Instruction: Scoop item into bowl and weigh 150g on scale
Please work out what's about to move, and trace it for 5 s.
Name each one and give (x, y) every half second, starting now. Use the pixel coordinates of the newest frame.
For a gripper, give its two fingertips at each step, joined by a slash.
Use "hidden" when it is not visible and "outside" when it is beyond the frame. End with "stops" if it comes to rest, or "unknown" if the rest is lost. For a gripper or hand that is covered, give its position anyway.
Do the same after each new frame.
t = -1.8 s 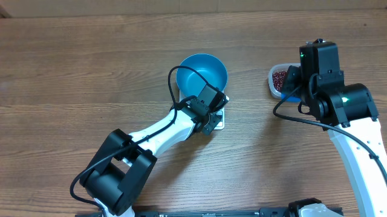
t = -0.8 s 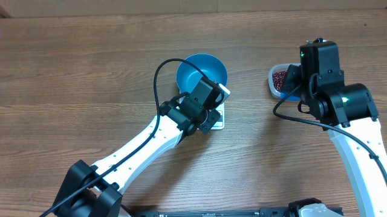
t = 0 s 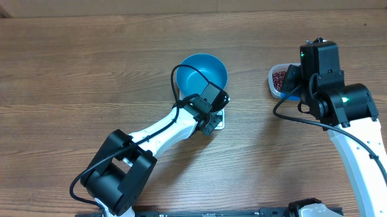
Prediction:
blue measuring scoop: (294, 89) (294, 89) (294, 89) (294, 89) (294, 88) (293, 88) (292, 86) (291, 85) (290, 84) (294, 83) (298, 81)
robot's left gripper: (206, 117)/(206, 117) (206, 116)/(206, 116) (206, 116)/(206, 117) (205, 116)/(205, 116) (207, 123)/(207, 123) (181, 107)/(206, 127) (168, 90)/(198, 109) (165, 100)/(194, 119) (167, 102)/(195, 120) stops

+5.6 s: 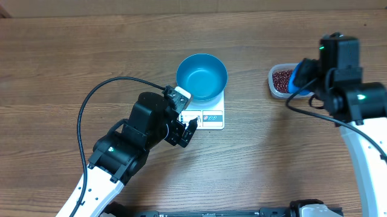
blue measuring scoop: (304, 78) (327, 71) (324, 75) (315, 74) (310, 76) (307, 79) (305, 80) (301, 81) (297, 81) stops
robot's right gripper: (308, 70)/(308, 70) (327, 56)/(327, 56) (324, 60)/(324, 60) (307, 59)/(307, 59) (305, 62)/(305, 62) (301, 66)/(301, 66) (299, 67)/(299, 67) (291, 69)/(291, 69) (286, 71)/(286, 71) (285, 71)/(285, 71) (290, 70)/(290, 70)

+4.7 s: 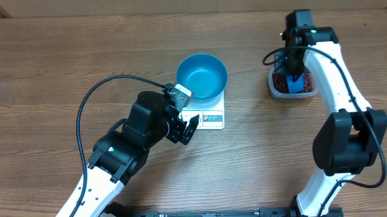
blue measuring scoop: (294, 81) (295, 81) (294, 81) (294, 81) (295, 80) (295, 80) (296, 80) (297, 79) (299, 77) (297, 75) (296, 70)
robot's right gripper: (287, 71)/(287, 71) (290, 71)/(290, 71) (288, 70)/(288, 70) (293, 69)/(293, 69) (298, 73)/(298, 73) (298, 73)/(298, 73) (305, 74)/(305, 74) (309, 72)/(309, 72) (313, 72)/(313, 72) (311, 69)/(311, 69) (310, 67)/(310, 67)

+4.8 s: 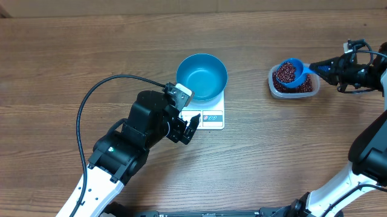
blue measuring scoop: (296, 72) (294, 65) (284, 51) (246, 58) (219, 64) (213, 64) (216, 61) (213, 63) (210, 67) stops
robot's right gripper: (311, 67)/(311, 67) (311, 61)/(311, 61) (301, 46)/(301, 46) (258, 46)/(258, 46) (224, 56)/(224, 56) (217, 56)/(217, 56) (222, 53)/(222, 53) (215, 57)/(215, 57) (213, 57)/(213, 57) stops

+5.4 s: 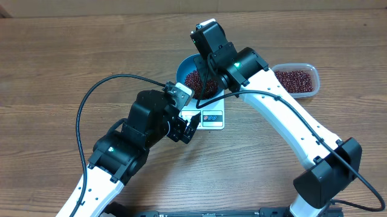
blue measuring scoop: hidden hidden hidden hidden hidden hidden (299, 73) (297, 78) (296, 81) hidden hidden
robot's right gripper: (211, 58)/(211, 58) (210, 57)/(210, 57) (209, 58)/(209, 58) (209, 58)/(209, 58) (241, 44)/(241, 44) (293, 47)/(293, 47) (296, 57)/(296, 57) (293, 66)/(293, 66) (295, 67)/(295, 67) (293, 70)/(293, 70) (287, 72)/(287, 72)

